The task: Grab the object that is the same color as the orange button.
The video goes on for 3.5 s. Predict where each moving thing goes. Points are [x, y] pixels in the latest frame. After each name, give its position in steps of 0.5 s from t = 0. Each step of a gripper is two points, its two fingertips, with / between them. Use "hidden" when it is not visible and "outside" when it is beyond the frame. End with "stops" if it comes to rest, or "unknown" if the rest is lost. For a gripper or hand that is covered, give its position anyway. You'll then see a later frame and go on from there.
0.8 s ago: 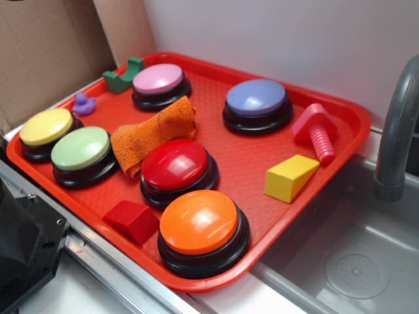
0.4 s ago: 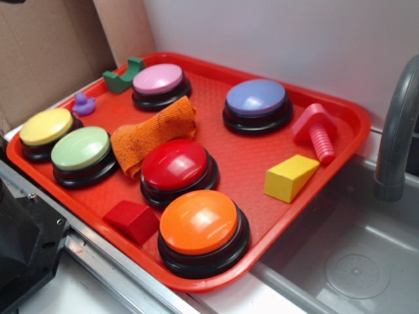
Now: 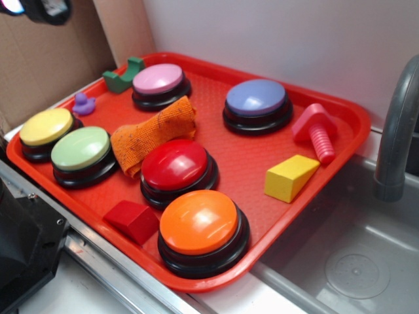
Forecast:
orange cloth: [154, 135] [154, 135] [154, 135] [156, 140] [156, 140] [150, 133] [139, 103] [117, 41]
black robot gripper: [7, 11]/[50, 20] [63, 61]/[113, 67] [118, 110]/[176, 114] [135, 130]/[189, 134] [143, 131]/[182, 135] [139, 115]/[169, 123] [126, 76]/[151, 86] [102, 9]/[126, 18]

